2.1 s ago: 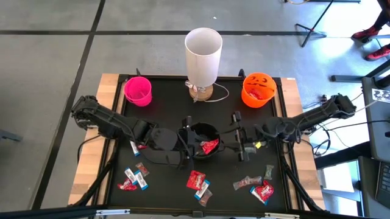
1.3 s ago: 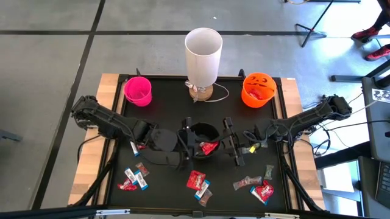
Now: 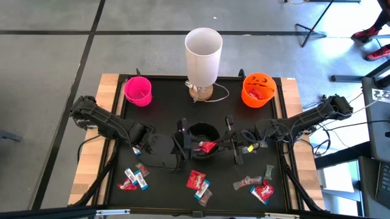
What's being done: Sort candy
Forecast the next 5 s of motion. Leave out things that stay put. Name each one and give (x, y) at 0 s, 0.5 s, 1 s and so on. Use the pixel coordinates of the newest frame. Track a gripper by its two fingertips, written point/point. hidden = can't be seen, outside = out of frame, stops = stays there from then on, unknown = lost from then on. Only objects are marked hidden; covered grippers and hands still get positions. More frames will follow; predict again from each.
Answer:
red candy packet: (207, 147) (223, 112) (237, 90) (247, 85) (257, 81) (262, 81) (259, 87) (256, 94) stops
left gripper: (199, 140)/(199, 153) (182, 138)/(180, 151) (171, 133)/(170, 145) (171, 126)/(172, 137) (171, 119)/(174, 128) (171, 114)/(175, 122) stops
right gripper: (213, 144)/(214, 145) (228, 113)/(228, 115) (240, 92)/(239, 94) (249, 88)/(248, 90) (258, 83)/(257, 85) (263, 81)/(261, 84) (261, 84)/(258, 89) (260, 87)/(256, 94) stops

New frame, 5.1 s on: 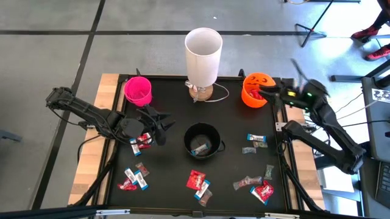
red candy packet: (143, 141) (143, 141) (143, 141) (143, 141) (143, 141) (143, 141) (145, 141) (146, 141) (147, 141) (151, 140) (171, 120)
left gripper: (171, 114)/(175, 122) (171, 114)/(175, 122) (169, 106)/(173, 114) (169, 99)/(174, 106) (166, 114)/(170, 123) (153, 129)/(159, 135) (148, 134)/(155, 139) (145, 136)/(152, 141) (144, 138)/(149, 143) (147, 138)/(149, 140) (167, 120)/(168, 122)
right gripper: (259, 86)/(258, 92) (268, 96)/(270, 103) (261, 90)/(263, 97) (242, 89)/(243, 96) (232, 105)/(231, 113) (226, 118)/(226, 126) (225, 120)/(225, 129) stops

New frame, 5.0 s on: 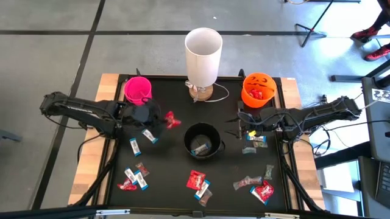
red candy packet: (171, 120) (183, 100) (192, 102) (195, 103) (203, 98) (216, 91) (231, 91) (246, 92) (256, 92) stops
left gripper: (167, 120)/(168, 122) (179, 101)/(180, 103) (188, 103)/(188, 105) (191, 104)/(192, 106) (187, 102)/(189, 107) (181, 101)/(185, 109) (177, 105)/(181, 113) (173, 109)/(178, 116) (161, 122)/(166, 128) (153, 130)/(160, 137) (150, 135)/(158, 141)
right gripper: (224, 122)/(224, 131) (210, 111)/(209, 119) (203, 105)/(202, 112) (200, 104)/(199, 108) (208, 100)/(207, 102) (221, 94)/(220, 96) (233, 90)/(231, 94) (246, 86)/(243, 91) (249, 87)/(246, 92) (243, 92)/(241, 97) (239, 96)/(237, 101)

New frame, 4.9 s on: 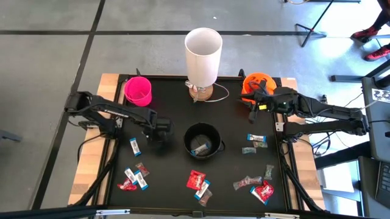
white and blue candy bar: hidden (150, 136) (149, 136) (147, 136) hidden hidden hidden (205, 132) (206, 142) stops
left gripper: (151, 134)/(158, 141) (150, 135)/(158, 141) (150, 136)/(155, 140) (150, 137)/(152, 138) (159, 133)/(161, 134) (169, 128)/(171, 129) (186, 127)/(187, 129) (199, 128)/(200, 132) (177, 129)/(179, 140) (155, 148)/(152, 157) (142, 150)/(136, 156)
right gripper: (239, 96)/(237, 100) (237, 97)/(235, 102) (236, 98)/(234, 103) (234, 99)/(232, 104) (234, 99)/(232, 104) (234, 99)/(232, 104) (234, 100)/(232, 105) (233, 101)/(231, 107) stops

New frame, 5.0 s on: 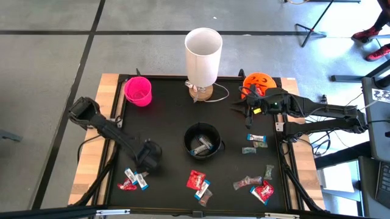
left gripper: (142, 150)/(136, 156) (143, 150)/(139, 154) (143, 150)/(141, 152) (161, 149)/(158, 152) (166, 151)/(160, 157) (170, 155)/(163, 161) (170, 156)/(164, 162) (169, 157)/(165, 161) (168, 155)/(165, 160) (167, 154)/(162, 160) (167, 153)/(161, 160)

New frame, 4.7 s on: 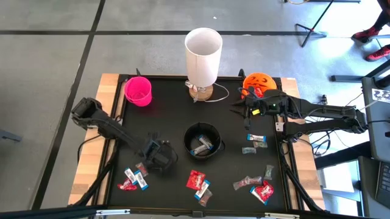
white and blue candy bar: hidden (164, 156) hidden hidden hidden hidden (163, 155) hidden (175, 130) (191, 130) (205, 134)
left gripper: (166, 154)/(160, 161) (168, 153)/(161, 160) (167, 153)/(161, 160) (166, 154)/(160, 160) (166, 154)/(160, 160) (165, 154)/(161, 159) (164, 155)/(161, 157) (163, 153)/(162, 155) (170, 138)/(170, 140) (190, 129)/(190, 131) (204, 129)/(204, 136)

